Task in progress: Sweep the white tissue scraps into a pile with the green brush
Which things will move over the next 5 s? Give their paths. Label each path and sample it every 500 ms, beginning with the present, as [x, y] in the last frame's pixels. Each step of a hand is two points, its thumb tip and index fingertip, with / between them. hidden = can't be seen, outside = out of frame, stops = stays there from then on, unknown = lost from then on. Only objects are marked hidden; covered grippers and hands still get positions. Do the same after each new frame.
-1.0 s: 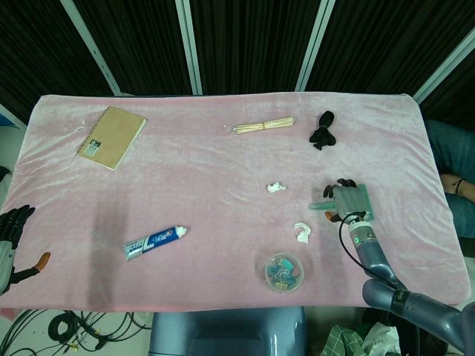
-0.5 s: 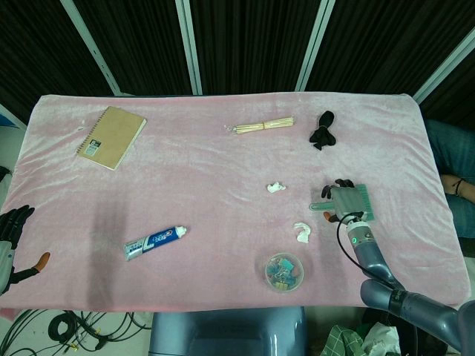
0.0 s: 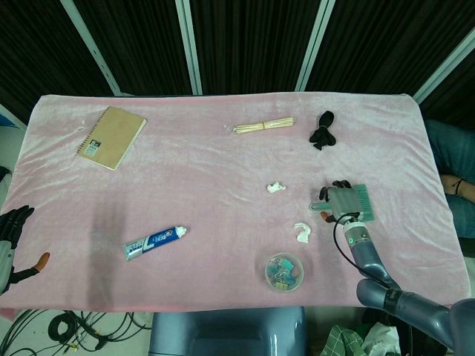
green brush: [344, 203] [344, 203] [344, 206] [344, 213] [325, 227] [304, 229] [285, 210] [276, 193] [288, 200] [278, 208] [263, 200]
curved white tissue scrap: [302, 232] [302, 232] [302, 232] [302, 232] hidden hidden hidden [287, 216] [292, 216] hidden hidden
right robot hand: [322, 212]/[321, 199] [321, 211]/[321, 202] [320, 211]/[320, 204] [320, 216]/[320, 207] [304, 225]/[306, 217] [287, 221]/[290, 213] [270, 195]/[276, 189] [263, 178]/[269, 172] [272, 189]/[276, 182] [262, 201]/[265, 193] [252, 189]/[255, 181]

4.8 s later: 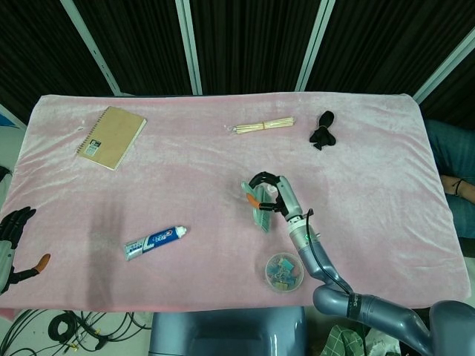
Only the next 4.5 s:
green brush: [259, 205] [268, 192] [290, 183] [278, 186] [244, 205] [268, 196] [304, 187] [322, 192] [322, 197] [323, 197]
small white tissue scrap: [276, 188] [276, 188] [276, 188] hidden [252, 194] stops
right robot hand: [247, 194]/[251, 186] [258, 180]/[262, 172] [279, 170]/[283, 163] [268, 171]/[272, 165] [237, 190]/[238, 183] [254, 188]/[255, 180] [283, 188]/[284, 179] [299, 199]/[299, 191] [300, 204]/[297, 191] [309, 200]/[306, 174]

